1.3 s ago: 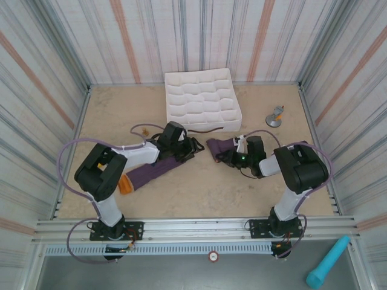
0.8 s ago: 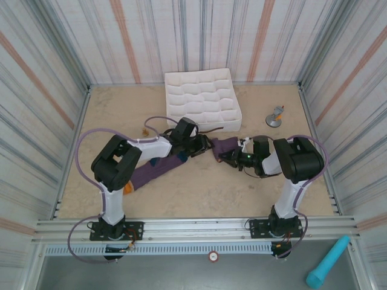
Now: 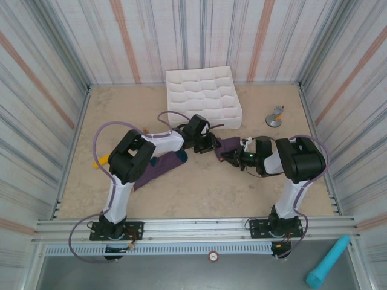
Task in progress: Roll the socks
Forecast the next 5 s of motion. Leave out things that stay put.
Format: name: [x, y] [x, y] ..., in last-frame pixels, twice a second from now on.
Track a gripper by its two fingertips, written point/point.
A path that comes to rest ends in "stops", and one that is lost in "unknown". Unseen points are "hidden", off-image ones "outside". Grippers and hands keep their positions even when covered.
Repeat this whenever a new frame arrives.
purple sock with beige end: [228, 147] [223, 150] [218, 153] [215, 155] [216, 156] [215, 154] [213, 152] [213, 148] [212, 144] [215, 145] [216, 146]
robot's left gripper: [213, 149]/[220, 146] [215, 150]/[217, 149] [207, 155]/[209, 154] [202, 157]/[204, 156] [201, 159]/[203, 158] [201, 158]/[203, 157] [197, 154]/[206, 149] [195, 158]/[205, 152] [197, 159]/[206, 154] [201, 153]/[210, 149] [204, 148]/[214, 145]
robot's right gripper: [222, 156]/[222, 157] [224, 157]/[227, 161] [214, 163]/[225, 161] [204, 174]/[213, 165] [203, 171]/[210, 164] [208, 167]/[210, 166] [206, 165]/[208, 164] [208, 159]/[210, 158] [211, 155]/[213, 155] [215, 155]/[216, 156] [215, 155]/[216, 156]

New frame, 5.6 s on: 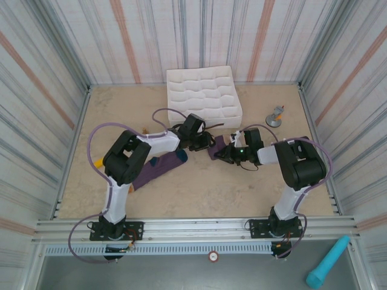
purple sock with beige end: [216, 146] [217, 152] [210, 158] [212, 157] [212, 157] [213, 154] [214, 152] [215, 149] [213, 149] stops
robot's left gripper: [208, 145]/[215, 143] [210, 150]/[213, 149] [203, 156]/[206, 155] [203, 156]/[206, 155] [203, 157]/[206, 155] [203, 156]/[205, 155] [197, 156]/[206, 151] [194, 156]/[202, 151] [194, 156]/[202, 151] [198, 156]/[206, 151] [204, 151]/[212, 147]
robot's right gripper: [215, 156]/[216, 157] [216, 161]/[218, 162] [208, 174]/[219, 167] [203, 174]/[210, 165] [202, 168]/[208, 162] [207, 164]/[208, 163] [211, 161]/[212, 160] [212, 157]/[214, 156] stops

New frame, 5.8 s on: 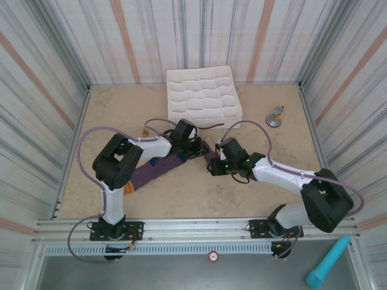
purple sock with beige end: [210, 151] [209, 152] [209, 153] [211, 152] [218, 150] [223, 148] [225, 147] [227, 147] [227, 148] [227, 150] [226, 151]
robot's left gripper: [206, 153]/[208, 152] [203, 155]/[206, 154] [203, 157]/[205, 156] [201, 159]/[208, 154] [201, 160]/[209, 155] [204, 160]/[212, 156] [210, 155]/[221, 149] [215, 149]/[226, 145] [222, 147]/[231, 144] [226, 145]/[232, 144] [228, 147]/[231, 146]
robot's right gripper: [209, 167]/[220, 166] [205, 170]/[216, 161] [205, 165]/[213, 159] [212, 161]/[214, 160] [221, 156]/[223, 156] [227, 154]/[228, 154] [229, 153]/[230, 154] [231, 153]/[232, 154] [231, 153]/[232, 154] [231, 153]/[232, 154] [233, 155]/[236, 159]

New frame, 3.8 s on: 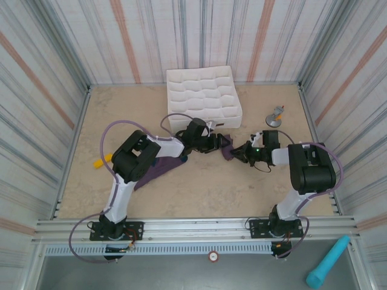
purple sock with beige end: [227, 147] [227, 149] [227, 150] [225, 150] [218, 141] [211, 132] [206, 125] [206, 118] [211, 114] [216, 111] [221, 112]
white divided organizer box: [204, 97] [204, 97] [205, 97] [205, 97] [205, 97] [205, 97] [207, 98] [210, 102] [213, 109] [215, 115] [216, 115]
robot's left gripper: [220, 147]/[230, 144] [225, 146]/[232, 144] [228, 145]/[231, 144] [225, 150]/[228, 150] [222, 138]/[225, 139] [210, 126]/[213, 128] [202, 121]/[205, 123] [204, 112]/[208, 114] [210, 108]/[213, 110] [218, 108]/[221, 111] [225, 108]/[228, 111]
robot's right gripper: [231, 153]/[232, 154] [231, 153]/[232, 154] [232, 153]/[233, 155] [239, 150]/[244, 155] [244, 132]/[253, 141] [243, 111]/[251, 118] [241, 117]/[245, 120] [245, 123]/[246, 123] [251, 131]/[252, 131] [253, 134]/[256, 136] [248, 124]/[268, 132]

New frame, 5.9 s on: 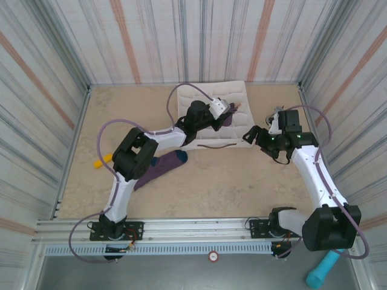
purple sock with beige end: [229, 114] [229, 114] [229, 116] [229, 120] [228, 120] [227, 120] [226, 122] [226, 123] [225, 121] [223, 114] [225, 108]
white divided organizer box: [216, 115] [216, 115] [216, 115] [216, 115] [216, 115] [216, 115] [216, 115] [216, 115] [215, 112] [213, 104] [215, 99]
robot's left gripper: [228, 110]/[231, 113] [228, 110]/[230, 113] [231, 109]/[234, 112] [230, 116]/[232, 120] [227, 118]/[230, 122] [223, 116]/[229, 124] [218, 110]/[229, 124] [213, 103]/[227, 116] [178, 112]/[193, 114] [162, 139]/[179, 139] [158, 158]/[175, 157]
robot's right gripper: [244, 138]/[261, 148] [242, 140]/[259, 150] [242, 141]/[259, 151] [240, 143]/[256, 153] [238, 143]/[255, 153] [238, 144]/[255, 153] [237, 144]/[254, 153] [224, 149]/[242, 156] [210, 147]/[228, 154] [203, 131]/[220, 138] [209, 128]/[225, 136]

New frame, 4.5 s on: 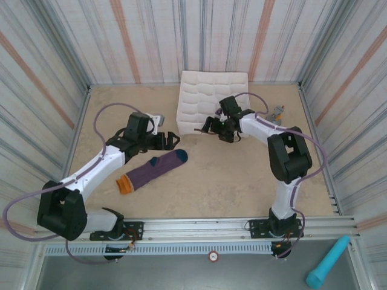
purple sock with beige end: [223, 114] [225, 108] [223, 116] [225, 115] [226, 110] [227, 106] stops
purple sock with orange cuff: [152, 171] [152, 171] [153, 170] [161, 166] [175, 164] [186, 162] [187, 162] [196, 164] [200, 167] stops
robot's left gripper: [161, 139]/[179, 140] [158, 159]/[175, 157] [162, 168]/[179, 166] [173, 163]/[188, 161] [193, 160]/[207, 158] [186, 153]/[202, 151] [163, 170]/[179, 167] [182, 180]/[197, 177] [176, 161]/[191, 156] [166, 184]/[175, 180] [172, 193]/[178, 190]
robot's right gripper: [203, 130]/[220, 138] [209, 129]/[225, 136] [207, 145]/[224, 151] [214, 142]/[232, 148] [228, 125]/[245, 132] [223, 134]/[241, 139] [213, 158]/[232, 159] [213, 166]/[232, 164] [207, 181]/[222, 173] [196, 188]/[209, 178] [193, 190]/[204, 179]

